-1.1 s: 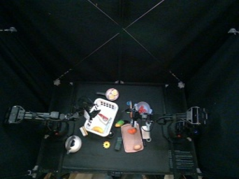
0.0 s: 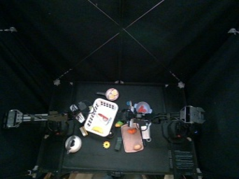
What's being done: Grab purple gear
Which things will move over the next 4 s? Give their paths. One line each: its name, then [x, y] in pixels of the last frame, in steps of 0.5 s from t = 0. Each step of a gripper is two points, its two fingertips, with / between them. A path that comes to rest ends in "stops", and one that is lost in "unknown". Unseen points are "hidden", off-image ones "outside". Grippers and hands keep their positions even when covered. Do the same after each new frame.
yellow toy food: [98, 129] [101, 130] [103, 131] stops
robot's left gripper: [83, 107]/[88, 113] [88, 110]/[92, 117] [89, 110]/[94, 117] [88, 109]/[92, 115] [90, 109]/[95, 115] stops
robot's right gripper: [119, 121]/[120, 112] [119, 121]/[120, 112] [127, 120]/[127, 112] [129, 120]/[130, 111] [129, 119]/[131, 111] stops

